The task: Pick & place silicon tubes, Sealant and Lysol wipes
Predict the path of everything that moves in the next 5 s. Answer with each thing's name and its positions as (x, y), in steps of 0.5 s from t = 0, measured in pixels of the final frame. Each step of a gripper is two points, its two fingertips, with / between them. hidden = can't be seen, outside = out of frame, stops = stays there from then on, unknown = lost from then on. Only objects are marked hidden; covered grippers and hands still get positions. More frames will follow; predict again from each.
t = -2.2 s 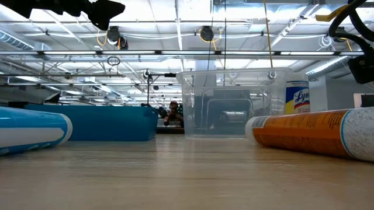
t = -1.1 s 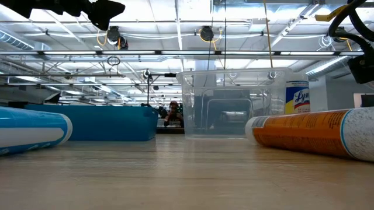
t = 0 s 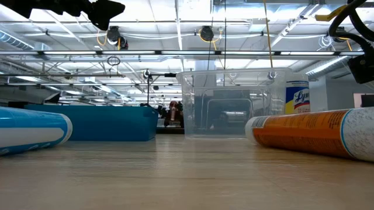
orange and white sealant tube: hidden hidden hidden (363, 114) (350, 85) (338, 55) (298, 26) (249, 1) (243, 2) (237, 2) (223, 6)
orange and white sealant tube: (324, 134) (324, 134) (324, 134) (323, 134) (316, 134) (309, 134) (309, 134) (316, 134) (330, 134) (345, 134) (355, 133)
robot's left gripper: (125, 7)/outside (125, 7)/outside (125, 7)/outside (125, 7)/outside (125, 7)/outside (125, 7)/outside (125, 7)/outside outside outside outside outside
robot's right gripper: outside outside outside outside (367, 120)/(362, 122) (301, 55)/(294, 68) outside/(243, 1) outside outside outside outside

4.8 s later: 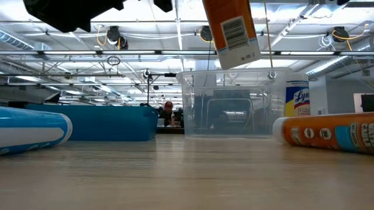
orange and white sealant tube: (226, 5) (219, 8) (215, 11) (213, 13) (210, 15) (210, 15) (211, 16) (209, 17) (189, 19) (135, 34) (116, 67)
orange and white sealant tube: (352, 134) (360, 132) (366, 132) (370, 131) (373, 131) stops
robot's left gripper: outside outside outside outside outside outside outside outside outside (142, 14)/(144, 13) (120, 53)/(122, 50)
robot's right gripper: outside outside outside outside outside outside outside outside outside/(183, 6) (184, 0)/(187, 12) outside/(187, 9)

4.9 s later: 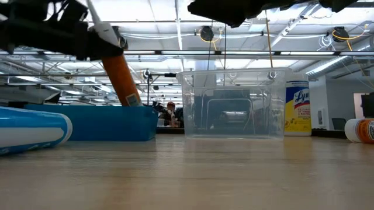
orange and white sealant tube: (116, 65) (117, 71) (117, 78) (120, 83) (123, 85) (123, 85) (123, 85) (124, 84) (124, 83) (123, 83) (119, 84)
robot's left gripper: (122, 51)/(124, 49) (122, 57)/(123, 53) (124, 69)/(126, 66) (129, 74)/(130, 71) (131, 76)/(132, 72) (130, 79)/(133, 72) (130, 78)/(133, 72) (130, 78)/(133, 71) (133, 75)/(136, 66) (130, 89)/(132, 85) (124, 69)/(128, 60)

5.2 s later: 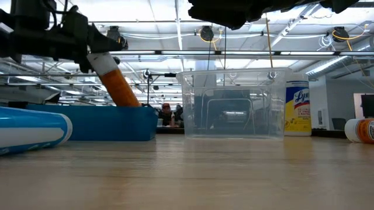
orange and white sealant tube: (116, 85) (114, 85) (112, 88) (108, 95) (93, 108) (89, 116) stops
orange and white sealant tube: (373, 131) (373, 131) (373, 131) (373, 131) (373, 131) (373, 131) (373, 131) (373, 131) (373, 132) (373, 132) (363, 131)
robot's left gripper: (121, 59)/(124, 47) (113, 50)/(117, 35) (109, 47)/(113, 32) (107, 42)/(108, 24) (104, 29)/(99, 8) (104, 31)/(99, 10) (105, 38)/(102, 19) (105, 39)/(102, 20) (106, 41)/(103, 22) stops
robot's right gripper: (184, 3)/(187, 14) (184, 3)/(187, 14) (184, 4)/(187, 15) (184, 4)/(187, 15) (184, 4)/(187, 16) (184, 5)/(187, 16) (220, 33)/(220, 46) (339, 100)/(351, 100) outside outside outside

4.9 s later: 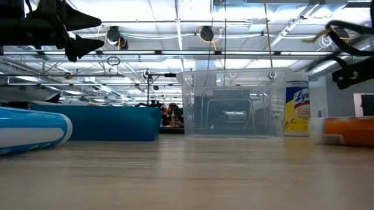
orange and white sealant tube: (369, 132) (339, 130) (281, 121) (233, 72) (216, 44) (213, 25) (194, 18) (187, 12) (187, 11) (187, 13) (186, 15)
robot's left gripper: (106, 42)/(103, 23) (106, 43)/(103, 24) (106, 43)/(103, 24) (106, 44)/(103, 25) (106, 43)/(103, 25) (106, 43)/(103, 25) (112, 47)/(103, 25) (124, 42)/(113, 23) (141, 26)/(124, 10) (177, 11)/outside outside
robot's right gripper: outside (327, 133)/(322, 138) (254, 139)/(248, 139) (212, 73)/(205, 81) (193, 43)/(188, 56) (180, 18)/(175, 35) (165, 6)/(166, 20) outside/(165, 11) outside/(165, 13) (163, 3)/(165, 16) (163, 3)/(165, 16)

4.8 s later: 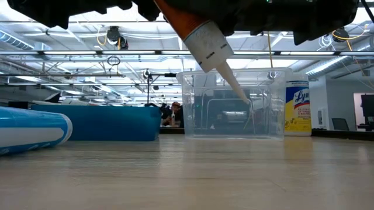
orange and white sealant tube: (186, 15) (185, 16) (181, 25) (140, 33) (120, 36) (106, 44) (104, 52) (106, 59) (117, 62) (122, 65) (120, 67)
robot's left gripper: outside outside outside (149, 17)/(152, 18) (128, 22)/(131, 22) (108, 27)/(106, 23) (112, 43)/(108, 38) (116, 50)/(112, 44) (125, 55)/(122, 50) (127, 64)/(122, 56) (126, 60)/(121, 52)
robot's right gripper: (163, 3)/(165, 16) (163, 4)/(165, 17) (163, 9)/(165, 22) (164, 21)/(167, 35) (164, 15)/(167, 28) stops

